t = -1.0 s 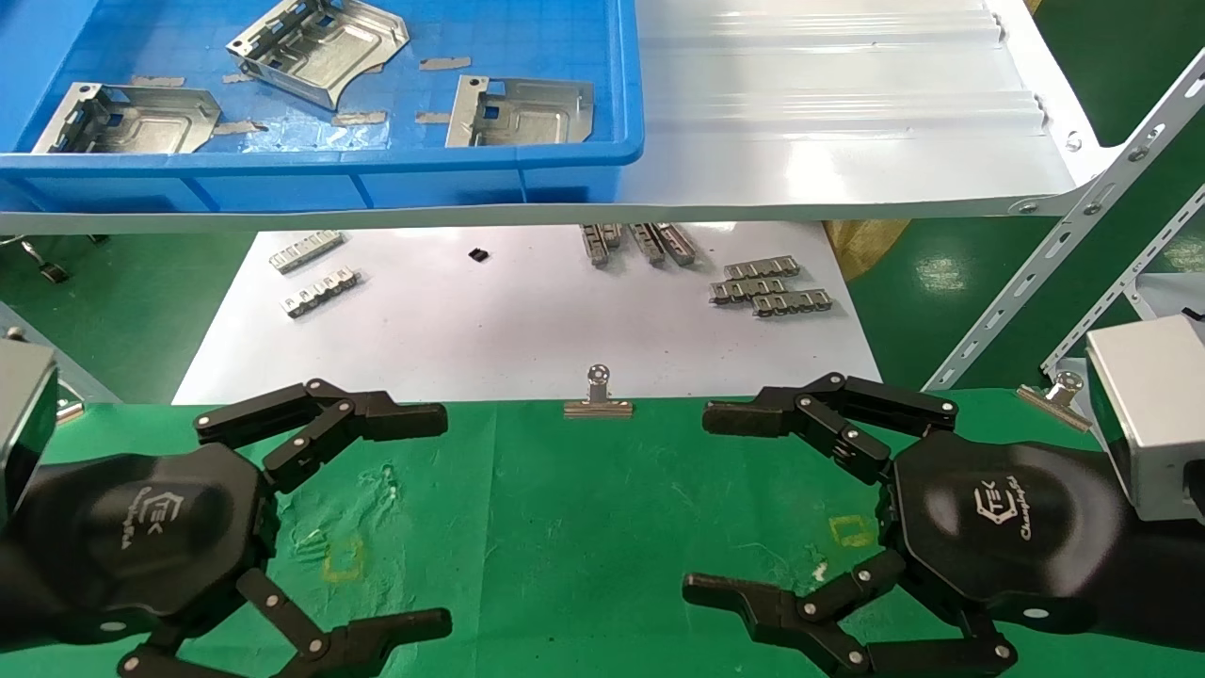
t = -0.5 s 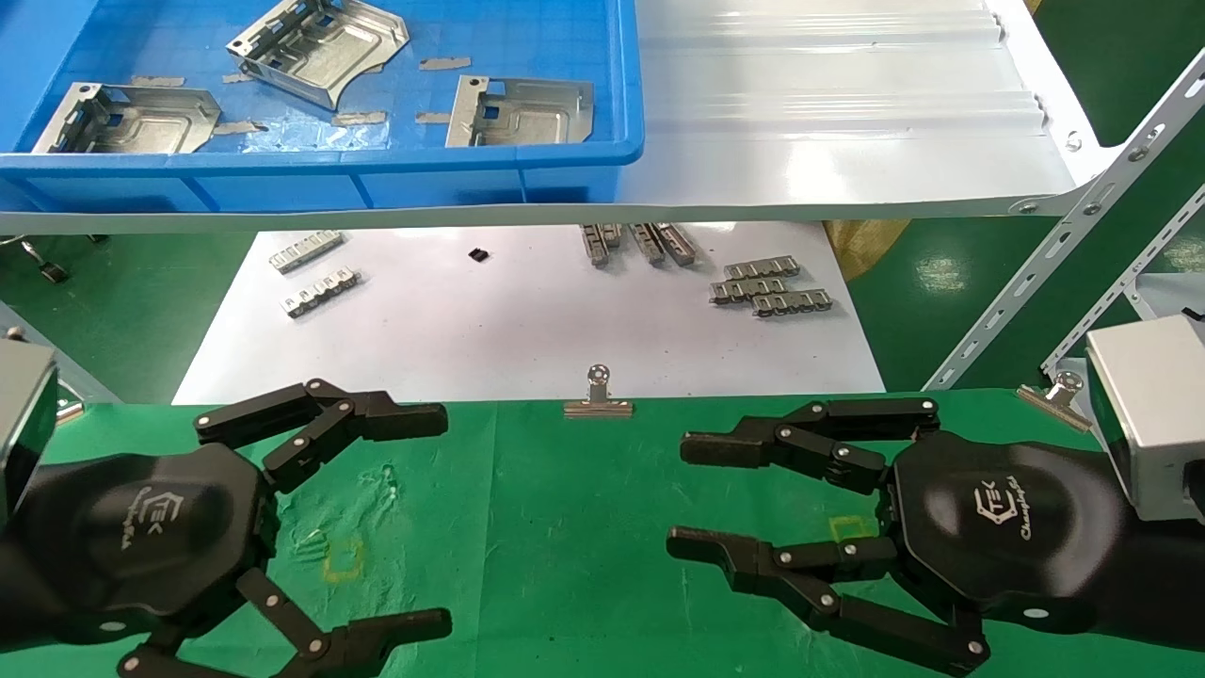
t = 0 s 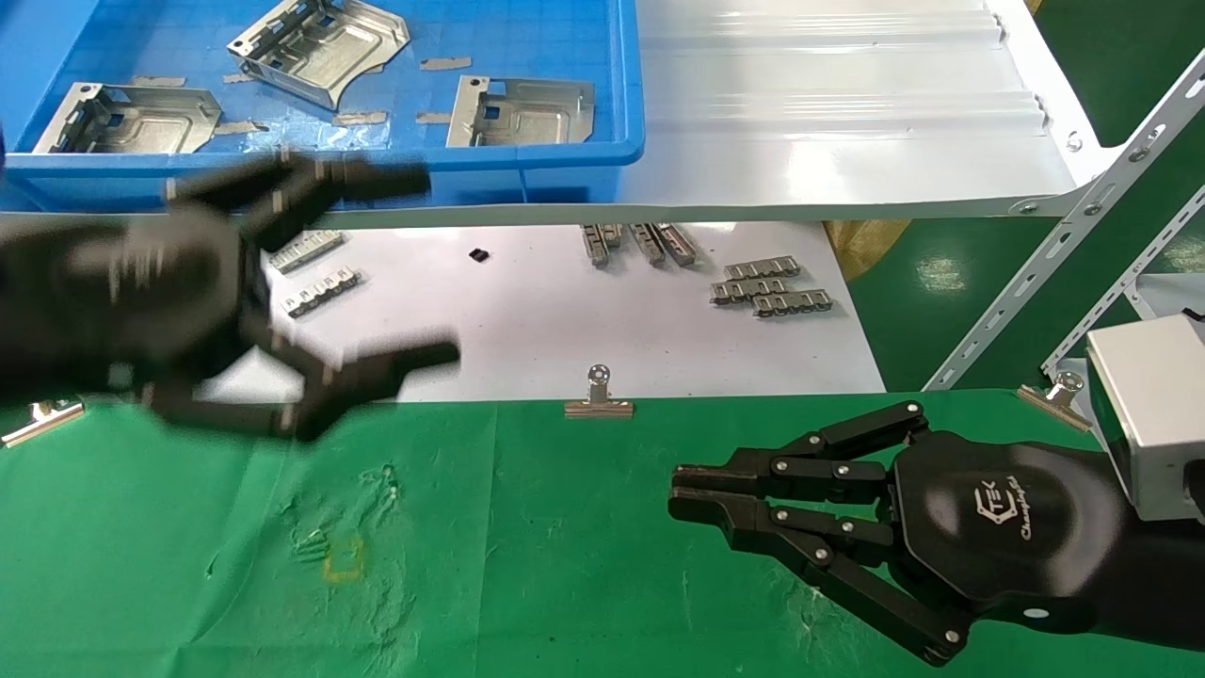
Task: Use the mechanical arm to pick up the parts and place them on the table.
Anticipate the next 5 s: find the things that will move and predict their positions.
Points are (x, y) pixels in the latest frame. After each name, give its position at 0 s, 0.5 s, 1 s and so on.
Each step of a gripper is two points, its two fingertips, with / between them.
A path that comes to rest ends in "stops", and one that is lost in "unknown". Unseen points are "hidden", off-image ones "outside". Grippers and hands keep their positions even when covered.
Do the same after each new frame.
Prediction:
stamped silver metal bracket: (322, 49) (322, 49) (322, 49) (322, 49) (337, 55) (343, 0) (499, 102) (440, 276) (382, 451) (352, 552) (352, 554)
robot's left gripper: (462, 283)/(428, 158) outside (345, 3)/outside (315, 21)/outside (306, 13)/outside outside outside (457, 288)/(456, 272) (390, 470)/(392, 457) (370, 495)/(373, 479) (372, 452)/(369, 413)
robot's right gripper: (743, 504)/(744, 477) (742, 494)/(743, 486) (742, 496)/(743, 484) (745, 517)/(746, 466) (760, 554)/(761, 439) (773, 575)/(773, 426) stops

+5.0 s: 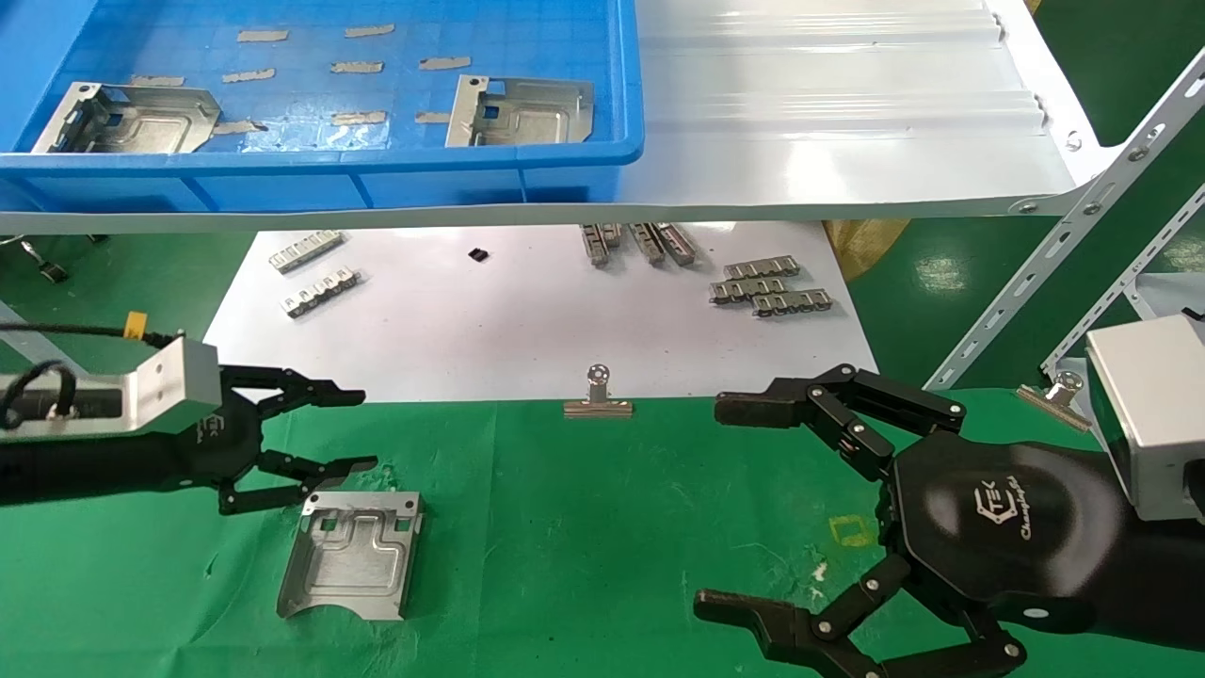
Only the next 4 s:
robot's left gripper: (372, 452)/(369, 413) (377, 457)/(364, 386) (405, 454)/(386, 366) (427, 458)/(407, 358) (442, 496)/(426, 373) (452, 589)/(446, 423) stops

